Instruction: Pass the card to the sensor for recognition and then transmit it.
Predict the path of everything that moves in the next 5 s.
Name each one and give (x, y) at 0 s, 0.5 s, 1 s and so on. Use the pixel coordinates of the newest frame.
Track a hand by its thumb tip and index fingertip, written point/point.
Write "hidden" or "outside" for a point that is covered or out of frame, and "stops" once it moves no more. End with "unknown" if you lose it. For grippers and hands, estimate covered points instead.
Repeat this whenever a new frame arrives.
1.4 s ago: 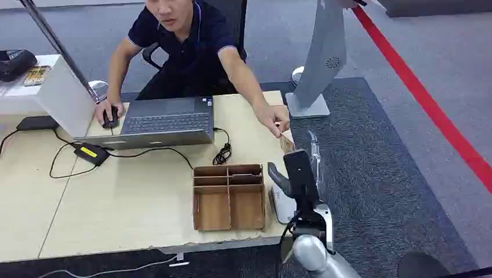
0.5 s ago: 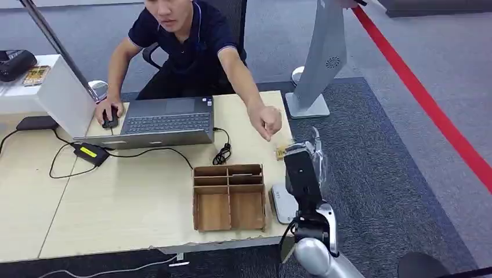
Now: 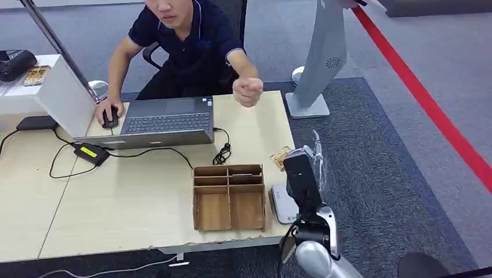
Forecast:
yellow printed card: (282, 158) (293, 182) (305, 205) (310, 214) (305, 202) (299, 188) (284, 167) (262, 134) (225, 73) (193, 25) (188, 33)
human hand on the right: (241, 91)/(243, 95) (222, 79)/(225, 84) (204, 67)/(207, 73) (202, 70)/(205, 77) (225, 96)/(228, 104) (245, 120)/(249, 129) (255, 138)/(264, 146) (249, 123)/(258, 128) (218, 68)/(223, 63) (191, 25)/(194, 13) (181, 30)/(181, 21)
robot hand: (289, 161)/(288, 156) (297, 185)/(297, 179) (305, 208)/(306, 201) (309, 217)/(310, 211) (306, 206)/(305, 200) (301, 194)/(298, 187) (286, 175)/(284, 169) (278, 169)/(280, 156) (273, 174)/(285, 143) (267, 178)/(286, 132) (253, 178)/(271, 129)

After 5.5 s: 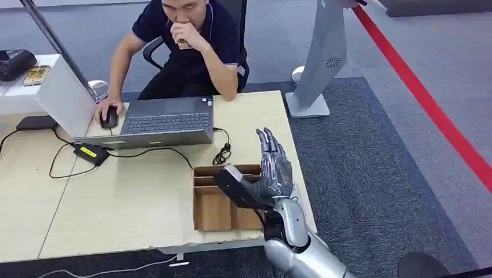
robot hand: (241, 179)/(258, 130) (242, 182)/(258, 138) (242, 183)/(259, 140) (242, 183)/(259, 141) (242, 182)/(257, 140) (241, 182)/(257, 140) stops

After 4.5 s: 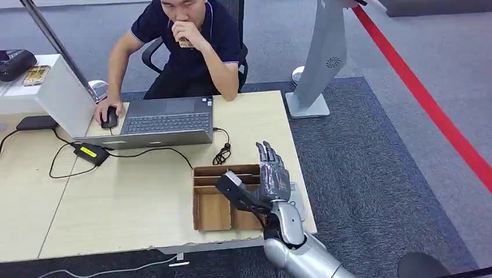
yellow printed card: (184, 37) (191, 34) (197, 31) (204, 28) (199, 30) (196, 31) (194, 32) (193, 33) (193, 33) (258, 128) (278, 133)
yellow printed card: (243, 177) (243, 177) (243, 177) (243, 177) (243, 177) (243, 177) (243, 177) (242, 177) (243, 176) (265, 163) (304, 147)
human hand on the right: (175, 31)/(173, 28) (181, 28)/(180, 24) (188, 24)/(187, 19) (195, 21)/(194, 15) (191, 24)/(189, 18) (188, 26)/(186, 21) (185, 27)/(184, 21) (184, 27)/(183, 21) (184, 27)/(183, 21) (271, 127)/(274, 142) (295, 121)/(298, 137)
robot hand: (241, 183)/(257, 143) (241, 182)/(256, 144) (242, 182)/(256, 144) (243, 181)/(255, 145) (243, 181)/(254, 145) (244, 180)/(250, 155) (244, 182)/(249, 157) (249, 177)/(246, 171) (250, 175)/(247, 170) (284, 156)/(277, 152) (321, 146)/(312, 138)

